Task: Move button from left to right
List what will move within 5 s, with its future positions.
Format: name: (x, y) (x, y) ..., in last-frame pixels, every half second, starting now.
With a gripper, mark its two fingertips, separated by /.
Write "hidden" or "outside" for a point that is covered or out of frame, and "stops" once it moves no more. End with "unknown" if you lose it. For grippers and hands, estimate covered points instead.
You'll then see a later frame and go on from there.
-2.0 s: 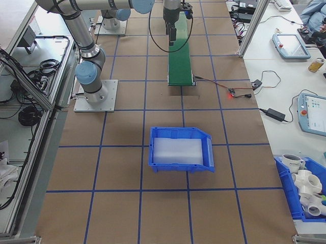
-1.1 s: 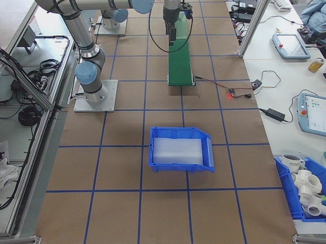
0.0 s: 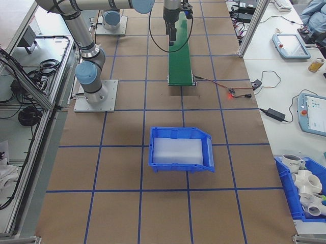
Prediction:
black robot gripper: (172, 45)/(172, 42) (172, 45)/(172, 42) (172, 45)/(172, 42) (174, 47)/(174, 43) (182, 51)/(181, 47) (189, 55)/(188, 52) (190, 64)/(190, 60) (189, 70)/(189, 67) (188, 69)/(188, 66) (187, 68)/(187, 65) (186, 64)/(186, 61)

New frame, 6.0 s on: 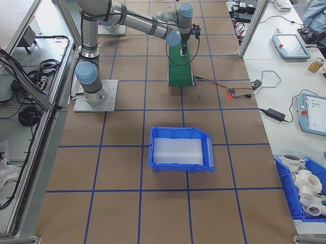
green push button: (182, 52) (187, 58) (191, 63) (193, 76) (191, 108) (190, 132) (188, 144) (187, 148) stops
black robot gripper: (184, 55)/(183, 52) (188, 61)/(187, 58) (193, 67)/(191, 64) (195, 81)/(193, 77) (195, 112)/(191, 108) (194, 136)/(188, 132) (192, 147)/(185, 144) (193, 150)/(181, 147) (189, 135)/(179, 132) (183, 111)/(178, 107) (179, 79)/(177, 75)

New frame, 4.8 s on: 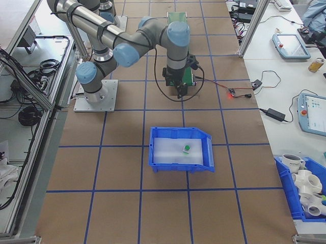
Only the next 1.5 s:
black robot gripper: (180, 98)/(177, 93) (178, 58)/(177, 54) (176, 46)/(175, 42) (174, 43)/(174, 39)

